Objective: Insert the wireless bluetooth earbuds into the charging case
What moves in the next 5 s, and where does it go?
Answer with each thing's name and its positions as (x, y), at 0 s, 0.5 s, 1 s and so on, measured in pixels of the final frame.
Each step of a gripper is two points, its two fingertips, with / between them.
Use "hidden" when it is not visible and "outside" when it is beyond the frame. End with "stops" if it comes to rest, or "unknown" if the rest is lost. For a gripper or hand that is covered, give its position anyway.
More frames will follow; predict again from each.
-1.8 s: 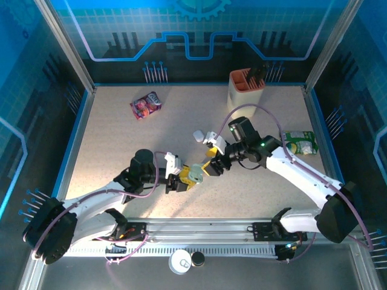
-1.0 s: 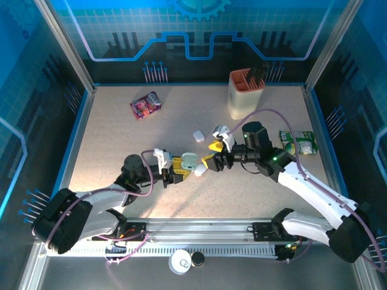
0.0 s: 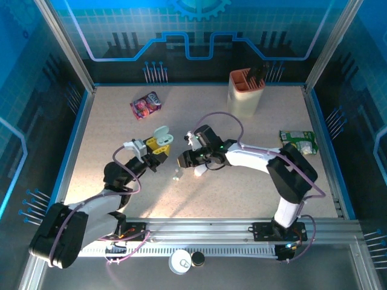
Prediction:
mint green charging case: (163, 136) (161, 138) (161, 138) (162, 139) (163, 139) (163, 140) (170, 144) (178, 148) (185, 150) (192, 150) (196, 152)
robot's left gripper: (164, 138)/(168, 144) (160, 140)/(165, 146) (161, 141)/(166, 147) (162, 142)/(167, 147) (163, 142)/(168, 148) (163, 143)/(168, 148) (163, 142)/(168, 147) (173, 149)/(177, 155) (183, 153)/(187, 159) (190, 153)/(194, 159) (196, 156)/(200, 162)
robot's right gripper: (180, 162)/(186, 161) (170, 173)/(176, 171) (169, 177)/(176, 175) (169, 179)/(175, 176) (171, 181)/(175, 178) (173, 181)/(175, 180) (189, 162)/(191, 161) (214, 155)/(216, 154) (221, 152)/(222, 152) (223, 153)/(224, 153) (199, 150)/(201, 150)

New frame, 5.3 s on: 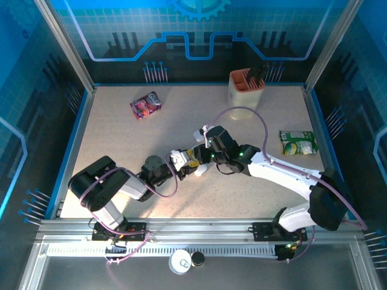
mint green charging case: (198, 152) (198, 151) (197, 150) (189, 143) (167, 135) (163, 136) (165, 137) stops
mint green earbud: hidden hidden hidden (192, 146) (172, 138) (169, 138) (171, 140) stops
robot's left gripper: (196, 154)/(200, 161) (195, 153)/(199, 159) (195, 152)/(199, 158) (188, 145)/(193, 151) (165, 136)/(171, 141) (163, 140)/(169, 144) (165, 141)/(171, 145) stops
robot's right gripper: (196, 151)/(198, 150) (195, 151)/(198, 151) (193, 149)/(199, 148) (196, 151)/(204, 148) (187, 155)/(195, 154) (172, 166)/(179, 167) (170, 168)/(177, 170) (172, 168)/(177, 169) (171, 165)/(175, 166) (171, 164)/(175, 166) (172, 162)/(174, 163)

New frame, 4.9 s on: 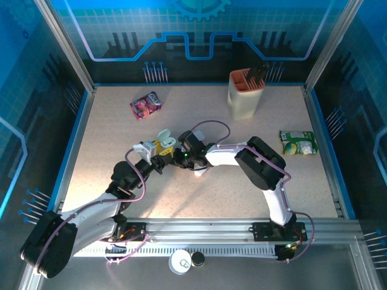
mint green charging case: (166, 138) (166, 139) (171, 144) (176, 151) (181, 157) (183, 157) stops
mint green earbud: (171, 141) (171, 142) (175, 147) (180, 155) (184, 160) (185, 161) (186, 160) stops
mint green earbud: hidden hidden hidden (195, 152) (188, 152) (186, 155) (186, 158) (184, 159) stops
robot's left gripper: (166, 142)/(172, 147) (166, 142)/(172, 147) (170, 147)/(176, 152) (174, 153)/(179, 159) (179, 159)/(183, 166) (180, 158)/(184, 165) stops
robot's right gripper: (172, 163)/(174, 163) (184, 157)/(186, 157) (193, 158)/(195, 158) (197, 156)/(200, 155) (190, 154)/(192, 152) (189, 158)/(191, 156) (189, 161)/(191, 159) (189, 161)/(191, 158) (188, 161)/(194, 154) (189, 148)/(197, 142) (185, 143)/(192, 138)

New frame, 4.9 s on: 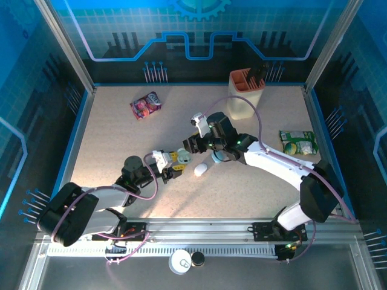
mint green charging case: (184, 156) (183, 153) (187, 145) (190, 145) (193, 145) (198, 147) (205, 154) stops
robot's left gripper: (183, 157)/(186, 164) (181, 152)/(185, 158) (187, 144)/(190, 150) (193, 146)/(195, 152) (193, 144)/(196, 150) (191, 140)/(198, 155) (183, 148)/(192, 169) (175, 156)/(186, 175) (170, 153)/(183, 170) (141, 143)/(162, 152) (126, 144)/(147, 146)
robot's right gripper: (185, 142)/(192, 137) (197, 145)/(207, 140) (193, 145)/(199, 148) (194, 143)/(195, 144) (196, 144)/(197, 146) (200, 144)/(202, 145) (212, 154)/(215, 155) (200, 153)/(204, 154) (198, 148)/(207, 148) (238, 139)/(259, 139) (257, 141)/(278, 141)

